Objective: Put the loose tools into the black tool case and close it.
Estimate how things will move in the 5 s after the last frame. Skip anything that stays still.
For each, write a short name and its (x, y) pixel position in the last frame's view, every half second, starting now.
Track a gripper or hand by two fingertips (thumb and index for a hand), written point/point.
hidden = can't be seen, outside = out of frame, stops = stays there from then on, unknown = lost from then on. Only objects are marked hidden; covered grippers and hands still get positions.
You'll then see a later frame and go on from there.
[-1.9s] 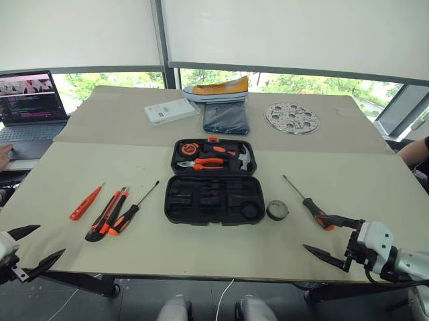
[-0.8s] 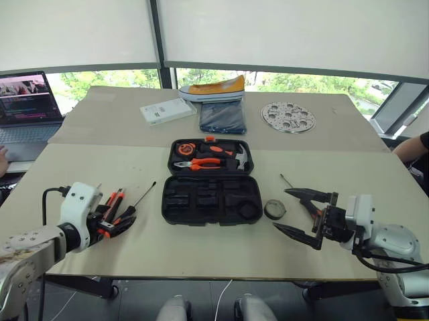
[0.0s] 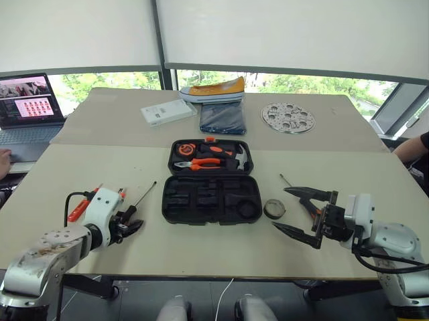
black and orange screwdriver: (128, 213) (135, 199) (165, 190) (195, 182) (203, 181) (204, 181) (203, 182) (202, 183) (200, 182) stops
black and orange screwdriver: (310, 207) (312, 207) (314, 207) (317, 207) (318, 207) (318, 207) (317, 207) (316, 206) (311, 203) (314, 204) (281, 196)
orange voltage tester pen: (82, 205) (84, 203) (86, 202) (88, 200) (90, 198) (91, 197) (90, 199) (89, 200) (89, 201) (86, 202) (84, 203)
orange and black utility knife: (105, 216) (106, 215) hidden hidden hidden (111, 210) hidden hidden (110, 211) (108, 213) (105, 214)
left gripper: (125, 213)/(143, 221) (136, 201)/(141, 204) (164, 191)/(168, 194) (193, 180)/(194, 184) (204, 177)/(206, 182) (209, 176)/(211, 180) (202, 168)/(208, 179) (186, 165)/(198, 188) (153, 191)/(162, 222) (174, 194)/(181, 226) (164, 192)/(175, 221)
right gripper: (283, 189)/(271, 222) (278, 187)/(267, 225) (285, 177)/(270, 210) (292, 167)/(274, 196) (291, 168)/(272, 196) (293, 164)/(273, 190) (317, 182)/(294, 203) (351, 205)/(322, 221) (371, 217)/(342, 227) (330, 207)/(310, 219) (292, 196)/(280, 207)
hand on the left: (3, 152)/(11, 150) (4, 149)/(13, 148) (3, 140)/(10, 138) (1, 132)/(7, 128) (3, 128)/(12, 125) outside outside outside outside outside outside

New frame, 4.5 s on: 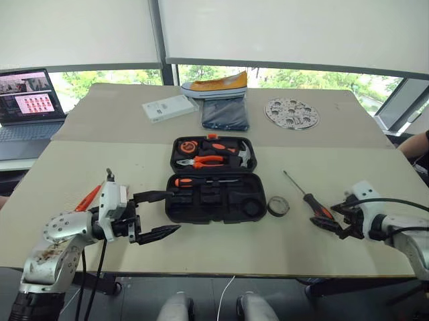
black tool case: (216, 180) (214, 179) (211, 179) (210, 179) (208, 179) (207, 179) (205, 179) (205, 179) (208, 179) stops
black and orange screwdriver: (199, 182) (197, 181) (195, 181) stops
black and orange screwdriver: (314, 204) (281, 196) (249, 188) (236, 183) (229, 185) (224, 186) (222, 187) (222, 187) (225, 187) stops
orange voltage tester pen: (86, 202) (84, 203) (81, 204) (80, 204) (78, 205) (76, 205) (75, 206) (74, 206) (77, 205) stops
orange and black utility knife: (108, 213) (105, 214) (103, 214) stops
roll of black tape: (278, 207) (276, 206) (274, 205) (272, 204) (271, 204) (269, 203) (267, 202) (267, 202) (269, 204) stops
left gripper: (174, 194)/(181, 226) (164, 192)/(175, 221) (154, 189)/(169, 215) (150, 191)/(167, 215) (151, 189)/(169, 212) (153, 185)/(172, 208) (151, 192)/(170, 213) (128, 198)/(151, 217) (3, 244)/(32, 253) (38, 222)/(58, 228) (72, 200)/(84, 203)
right gripper: (330, 207)/(310, 219) (292, 196)/(280, 207) (254, 184)/(250, 195) (239, 174)/(238, 184) (237, 166)/(236, 177) (226, 168)/(225, 173) (215, 182)/(215, 185) (218, 169)/(217, 178) (273, 176)/(262, 205) (270, 175)/(260, 206) (267, 175)/(257, 207)

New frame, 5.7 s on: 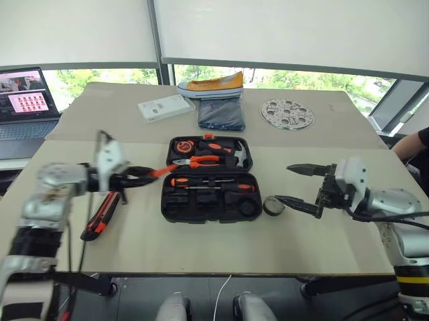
orange voltage tester pen: (156, 174) (196, 192) (188, 192) (187, 192) (189, 193) (188, 194) (185, 195) (191, 194) stops
orange and black utility knife: (103, 213) hidden hidden hidden (103, 212) hidden hidden (104, 213) (107, 211) (101, 215) (135, 209)
left gripper: (154, 170)/(158, 179) (192, 189)/(192, 197) (186, 189)/(188, 198) (187, 183)/(189, 193) (191, 177)/(194, 186) (190, 186)/(192, 190) (167, 189)/(173, 196) (74, 208)/(97, 223) (26, 244)/(57, 245) (94, 211)/(116, 216) (134, 202)/(144, 211)
right gripper: (286, 168)/(275, 197) (290, 177)/(279, 203) (288, 181)/(277, 207) (286, 181)/(275, 207) (286, 182)/(274, 208) (286, 184)/(274, 210) (282, 175)/(269, 202) (271, 179)/(262, 213) (253, 187)/(246, 226) (258, 182)/(249, 216) (271, 186)/(262, 218)

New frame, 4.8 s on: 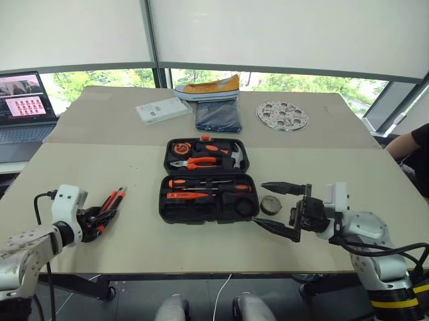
orange and black utility knife: (104, 215) (182, 199) (201, 207) (202, 207) (204, 210) (204, 211) (199, 209) (197, 211) (199, 211) stops
left gripper: (104, 208)/(117, 211) (180, 192)/(183, 211) (199, 203)/(201, 215) (202, 203)/(204, 214) (205, 201)/(208, 213) (209, 198)/(212, 204) (206, 201)/(208, 205) (203, 207)/(205, 211) (200, 198)/(203, 207) (196, 190)/(202, 202) (188, 183)/(196, 207)
right gripper: (261, 185)/(252, 218) (288, 188)/(278, 217) (288, 194)/(278, 224) (290, 196)/(278, 225) (289, 191)/(276, 220) (287, 187)/(273, 214) (287, 189)/(273, 217) (284, 188)/(271, 216) (291, 191)/(277, 218) (297, 194)/(282, 221) (311, 202)/(296, 227)

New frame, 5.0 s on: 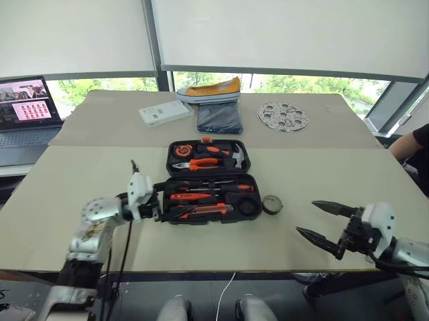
black tool case: (212, 182) (212, 182) (213, 181) (213, 181) (211, 181) (211, 181) (208, 181) (209, 182) (216, 191) (219, 199) (219, 199)
black and orange screwdriver: (196, 183) (197, 183) (197, 183) (197, 183) (195, 183) (195, 183) (192, 183) (193, 184) (199, 193) (201, 200) (202, 200)
black and orange screwdriver: (229, 188) (229, 188) (230, 188) (229, 188) (228, 188) (228, 188) (225, 187) (226, 188) (234, 199) (238, 208) (237, 208)
orange voltage tester pen: (193, 196) (193, 196) (194, 196) (193, 196) (192, 196) (192, 196) (189, 196) (190, 196) (196, 207) (198, 215) (198, 215)
orange and black utility knife: (202, 211) (202, 211) (203, 211) (203, 211) (201, 211) (201, 211) (198, 211) (199, 212) (205, 224) (207, 233) (206, 232)
roll of black tape: (272, 205) (274, 205) (275, 206) (272, 206) (261, 204) (251, 205) (246, 205) (247, 207) (255, 221) (258, 231) (258, 231)
left gripper: (188, 183)/(196, 207) (183, 189)/(191, 217) (177, 195)/(185, 227) (175, 197)/(183, 230) (174, 196)/(183, 228) (173, 194)/(182, 226) (141, 175)/(152, 187) (153, 175)/(157, 178) (172, 185)/(173, 188) (171, 192)/(172, 197) (150, 175)/(168, 181)
right gripper: (311, 202)/(296, 227) (295, 203)/(285, 225) (280, 205)/(274, 222) (269, 206)/(266, 217) (257, 203)/(253, 214) (247, 204)/(243, 213) (267, 180)/(261, 190) (253, 170)/(251, 175) (256, 181)/(254, 185) (266, 190)/(264, 195) (282, 175)/(267, 186)

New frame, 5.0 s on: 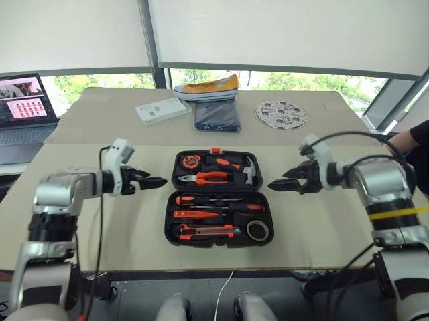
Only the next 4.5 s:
black tool case: (219, 199) (219, 199) (220, 194) (221, 188) (224, 193) (222, 197) (220, 202) (221, 197) (225, 195) (221, 195)
black and orange screwdriver: (237, 208) (238, 209) (238, 204) (238, 200) (239, 196) hidden hidden hidden hidden hidden
orange voltage tester pen: (198, 215) (198, 215) (199, 211) (200, 207) (202, 205) hidden hidden hidden hidden hidden
orange and black utility knife: (206, 232) (207, 234) (208, 229) (210, 224) (210, 220) hidden hidden hidden hidden hidden
roll of black tape: (258, 231) (259, 232) (259, 226) (260, 220) (261, 215) hidden hidden hidden hidden hidden
left gripper: (150, 175)/(168, 181) (180, 173)/(181, 176) (177, 172)/(178, 174) (174, 170)/(176, 173) (172, 175)/(174, 178) (173, 178)/(174, 181) (174, 181)/(175, 185) (177, 188)/(177, 192) (197, 171)/(197, 174) (228, 183)/(229, 187)
right gripper: (282, 175)/(267, 186) (253, 175)/(252, 179) (258, 172)/(257, 175) (264, 168)/(263, 172) (269, 172)/(267, 175) (266, 196)/(264, 199) (263, 220)/(261, 223) (259, 205)/(258, 207) (269, 204)/(267, 206) (251, 209)/(251, 212)

